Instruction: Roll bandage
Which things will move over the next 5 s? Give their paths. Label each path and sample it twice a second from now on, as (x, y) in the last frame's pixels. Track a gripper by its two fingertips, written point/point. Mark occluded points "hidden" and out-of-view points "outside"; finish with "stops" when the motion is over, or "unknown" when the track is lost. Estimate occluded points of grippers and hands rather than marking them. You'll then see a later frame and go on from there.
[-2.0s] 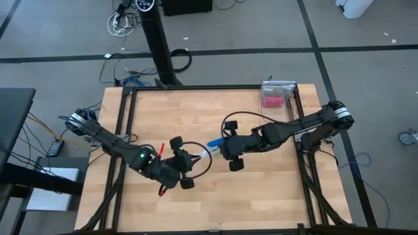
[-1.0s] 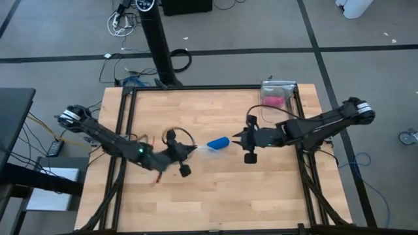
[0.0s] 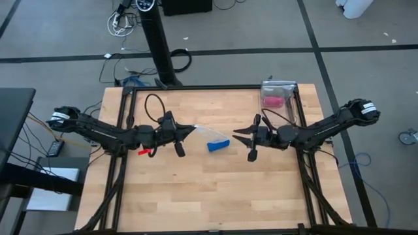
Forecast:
robot's left gripper: (196, 126)/(196, 126) (195, 124)/(195, 124) (197, 124)/(197, 124) (197, 125)/(197, 125) (209, 131)/(209, 131) (210, 132)/(210, 132) (211, 131)/(211, 131) (211, 132)/(211, 132) (211, 132)/(211, 132) (207, 129)/(207, 129) (207, 127)/(207, 127)
robot's right gripper: (233, 136)/(233, 132) (232, 139)/(233, 133) (231, 135)/(231, 130) (231, 131)/(231, 131) (228, 132)/(228, 131) (228, 133)/(228, 132) (216, 131)/(216, 131) (214, 131)/(214, 131) (215, 135)/(215, 135) (222, 140)/(223, 135) (231, 134)/(232, 127)

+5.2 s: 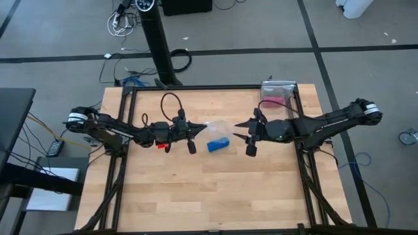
blue bandage roll: (218, 144) (218, 144) (218, 144) (218, 144) (219, 145) (223, 130) (224, 121) (223, 114) (223, 109) (223, 106) (222, 104)
clear zip bag: (218, 131) (218, 131) (213, 116) (212, 115) (212, 115) (210, 114) stops
robot's left gripper: (207, 126)/(207, 126) (206, 125)/(206, 125) (200, 111)/(200, 111) (200, 110)/(200, 110) (200, 111)/(200, 111) (198, 109)/(198, 109) stops
robot's right gripper: (233, 134)/(235, 126) (240, 136)/(242, 128) (231, 149)/(232, 140) (224, 149)/(222, 137) (224, 147)/(223, 139) (232, 133)/(232, 131) (230, 106)/(230, 104) (230, 110)/(230, 108) (232, 113)/(231, 111) (232, 108)/(232, 106) (232, 103)/(232, 102)

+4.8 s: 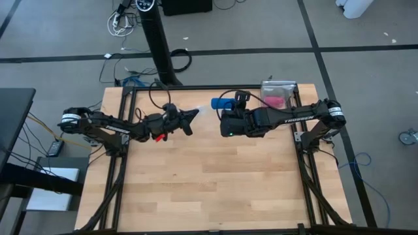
blue bandage roll: (223, 104) (222, 104) (219, 107) (224, 105) (221, 107) (222, 108) (222, 108) (222, 116) (222, 119) (220, 122) (219, 125)
clear zip bag: (210, 114) (208, 110) (214, 111) (216, 113) (217, 115) (217, 116) (216, 118) (212, 123) (211, 126) (212, 129) (212, 132)
robot's left gripper: (199, 110)/(199, 110) (196, 106)/(196, 106) (206, 109)/(206, 109) (208, 112)/(208, 112) (209, 114)/(209, 114) (210, 116)/(210, 116) (210, 117)/(210, 117) (211, 118)/(211, 118) (210, 119)/(210, 119) (211, 123)/(211, 123) (211, 124)/(211, 124)
robot's right gripper: (232, 104)/(232, 102) (231, 105)/(231, 103) (228, 107)/(228, 105) (234, 105)/(234, 103) (228, 107)/(228, 106) (231, 108)/(231, 106) (229, 110)/(229, 108) (230, 115)/(230, 113) (232, 116)/(232, 114) (227, 120)/(226, 118) (227, 120)/(226, 118)

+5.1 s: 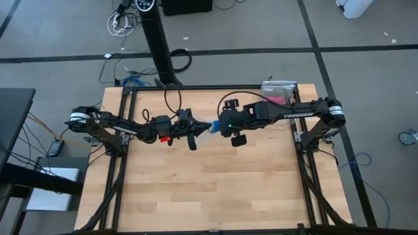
blue bandage roll: (219, 126) (219, 127) (219, 127) (219, 129) (222, 131) (219, 134) (213, 136) (212, 140) (213, 140) (214, 136) (216, 129)
clear zip bag: (212, 133) (210, 133) (208, 134) (207, 135) (210, 136) (211, 137) (209, 138) (207, 140) (207, 137) (206, 133) (205, 128)
robot's left gripper: (212, 124)/(212, 124) (208, 125)/(208, 125) (203, 127)/(203, 127) (206, 125)/(206, 125) (211, 127)/(211, 127) (214, 128)/(214, 128) (214, 127)/(214, 127) (215, 130)/(215, 130) (212, 129)/(212, 129) (211, 130)/(211, 130) (211, 133)/(211, 133)
robot's right gripper: (226, 123)/(226, 121) (229, 126)/(229, 124) (225, 127)/(225, 125) (228, 127)/(228, 125) (232, 128)/(232, 126) (229, 132)/(228, 130) (223, 137)/(223, 135) (218, 143)/(218, 142) (219, 142)/(219, 141) (221, 140)/(221, 139) (221, 134)/(221, 132)

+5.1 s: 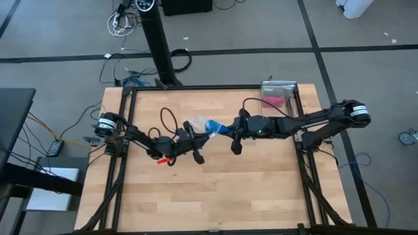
blue bandage roll: (216, 127) (218, 129) (220, 132) (224, 133) (228, 133) (231, 133) (231, 129) (231, 125) (235, 122) (239, 122) (233, 121)
clear zip bag: (205, 127) (208, 127) (212, 129) (215, 128) (218, 126) (220, 125) (220, 121) (219, 118) (224, 116) (231, 118) (231, 120)
robot's left gripper: (212, 134)/(212, 134) (213, 132)/(213, 132) (222, 139)/(222, 139) (222, 141)/(222, 141) (220, 132)/(220, 132) (219, 129)/(219, 129) (215, 123)/(215, 123) (215, 122)/(215, 122) (214, 119)/(214, 119) (219, 125)/(219, 125) (218, 118)/(218, 118)
robot's right gripper: (221, 132)/(221, 131) (227, 133)/(227, 131) (228, 133)/(228, 131) (225, 136)/(225, 132) (238, 143)/(238, 130) (247, 135)/(248, 123) (240, 136)/(243, 127) (232, 131)/(235, 125) (241, 121)/(241, 121) (247, 120)/(247, 120) (244, 119)/(244, 119)

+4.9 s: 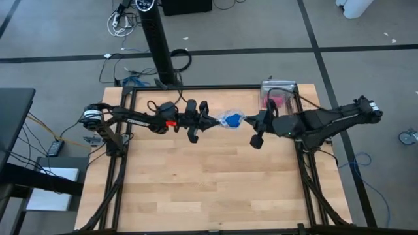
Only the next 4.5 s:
blue bandage roll: (233, 121) (233, 123) (233, 126) (217, 139) (219, 142) stops
clear zip bag: (231, 119) (231, 122) (231, 125) (219, 134) (220, 140) stops
robot's left gripper: (220, 122)/(220, 122) (221, 120)/(221, 120) (222, 123)/(222, 123) (213, 126)/(213, 126) (213, 134)/(213, 134) (215, 133)/(215, 133) stops
robot's right gripper: (244, 118)/(244, 118) (250, 111)/(250, 111) (246, 121)/(246, 121) (247, 126)/(247, 124) (224, 136)/(225, 129) (216, 137)/(217, 130) (219, 133)/(219, 129) (219, 132)/(220, 129) (219, 134)/(220, 128) (219, 134)/(219, 132)

